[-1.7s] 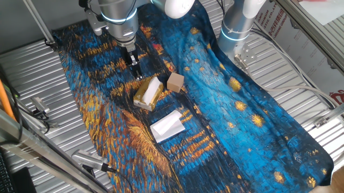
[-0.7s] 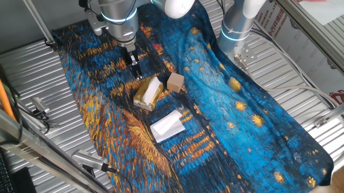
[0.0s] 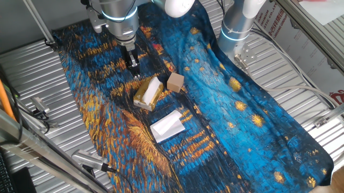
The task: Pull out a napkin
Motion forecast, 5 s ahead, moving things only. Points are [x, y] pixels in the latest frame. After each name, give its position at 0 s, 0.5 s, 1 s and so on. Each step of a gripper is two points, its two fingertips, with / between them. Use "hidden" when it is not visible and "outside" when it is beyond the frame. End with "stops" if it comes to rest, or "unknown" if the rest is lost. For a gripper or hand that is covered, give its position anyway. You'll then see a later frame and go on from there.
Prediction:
gripper: [136, 78]/[129, 64] [134, 75]/[131, 69] [133, 72]/[133, 72] [133, 72]/[133, 72] [133, 72]/[133, 72] [134, 72]/[134, 72] [133, 72]/[133, 72] [138, 77]/[138, 77] [147, 85]/[147, 85] [150, 92]/[150, 92] [150, 94]/[150, 93]

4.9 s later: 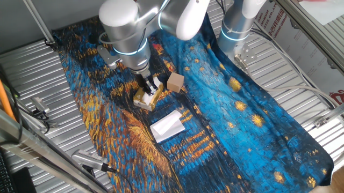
gripper: [150, 94]/[150, 93] [152, 97]/[149, 94] [154, 102]/[146, 92] [157, 106]/[142, 89] [157, 107]/[142, 91] [163, 106]/[146, 90] [164, 104]/[151, 91] [163, 98]/[152, 90] [162, 94]/[154, 89] [159, 91]/[156, 89] [158, 91]/[154, 89]

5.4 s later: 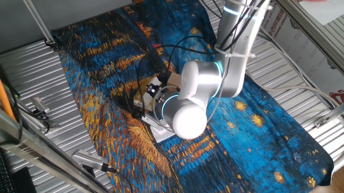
white napkin: [151, 90] [151, 90] [150, 90] [150, 90] [150, 90] hidden [152, 87] [152, 84] [155, 81] [159, 85] [165, 89]
gripper: [158, 93]/[151, 88] [155, 90]/[151, 87] [155, 90]/[148, 86] [154, 91]/[146, 86] [150, 89]/[150, 89] [150, 88]/[150, 88] [151, 83]/[151, 83] [153, 80]/[153, 80] [157, 76]/[157, 76] [160, 76]/[160, 76] [168, 81]/[168, 81]

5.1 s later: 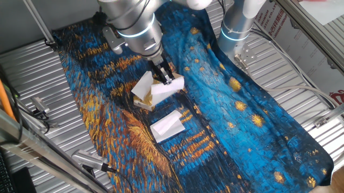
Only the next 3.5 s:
white napkin: [166, 90] [166, 94] [166, 97] [167, 99] [167, 103] [167, 106] stops
gripper: [169, 82]/[169, 82] [168, 87]/[168, 87] [168, 88]/[168, 88] [168, 89]/[168, 89] [169, 90]/[167, 87] [172, 93]/[166, 82] [172, 97]/[163, 80] [173, 97]/[164, 83]

